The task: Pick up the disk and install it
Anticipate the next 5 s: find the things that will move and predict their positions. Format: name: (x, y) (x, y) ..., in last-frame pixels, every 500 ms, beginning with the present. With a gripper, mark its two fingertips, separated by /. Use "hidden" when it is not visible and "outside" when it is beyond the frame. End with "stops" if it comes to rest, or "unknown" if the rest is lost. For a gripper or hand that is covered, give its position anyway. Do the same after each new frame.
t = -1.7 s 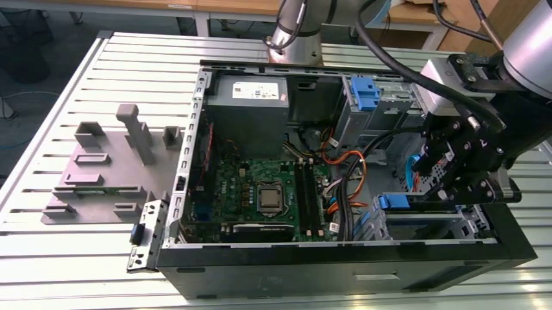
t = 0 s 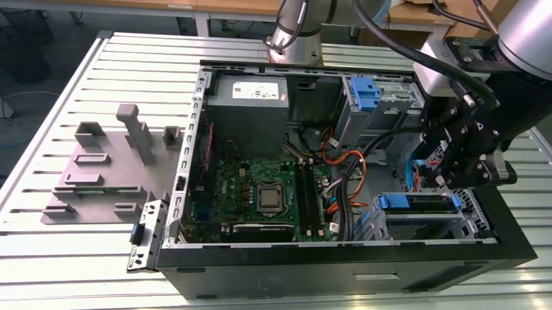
black robot gripper: (413, 157)/(423, 183) (413, 154)/(423, 179) (415, 153)/(425, 179) (418, 155)/(429, 181) (419, 158)/(427, 179) (419, 161)/(425, 178) (420, 164)/(424, 176) (420, 166)/(422, 174) (421, 169)/(423, 176) (422, 172)/(424, 179) (423, 174)/(425, 181)

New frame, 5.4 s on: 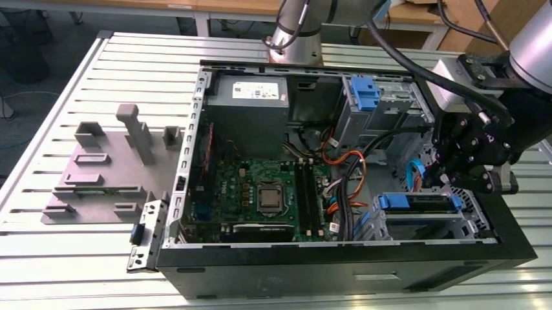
black robot gripper: (424, 177)/(426, 183) (424, 179)/(426, 186) (423, 181)/(425, 188) (421, 184)/(423, 191) stops

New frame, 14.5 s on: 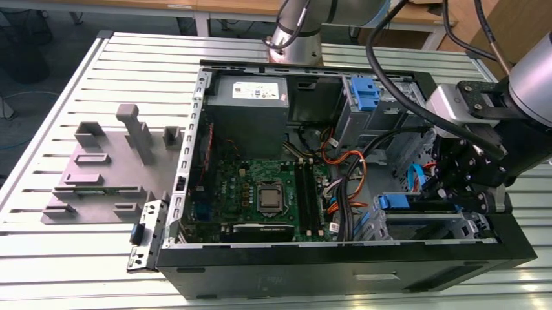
black robot gripper: (422, 189)/(423, 195) (421, 189)/(423, 196) (420, 189)/(422, 196) (420, 190)/(422, 196) (420, 190)/(421, 197) (419, 190)/(421, 197) (419, 190)/(421, 197) (422, 187)/(424, 194) (425, 183)/(428, 192) (428, 180)/(431, 189) (433, 175)/(436, 184)

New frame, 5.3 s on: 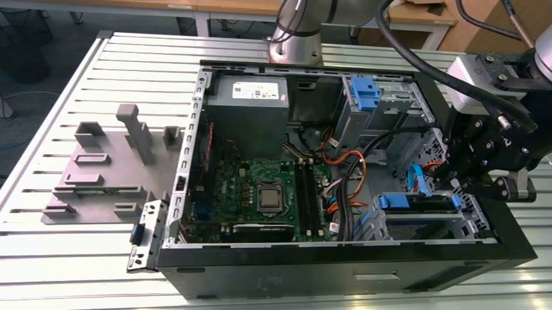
black robot gripper: (433, 175)/(436, 184) (435, 174)/(438, 184) (435, 173)/(439, 183) (434, 171)/(438, 182) (434, 169)/(437, 180) (433, 167)/(436, 178) (432, 164)/(436, 176) (430, 160)/(433, 171) (428, 156)/(431, 167) (427, 152)/(430, 163) (429, 151)/(432, 162)

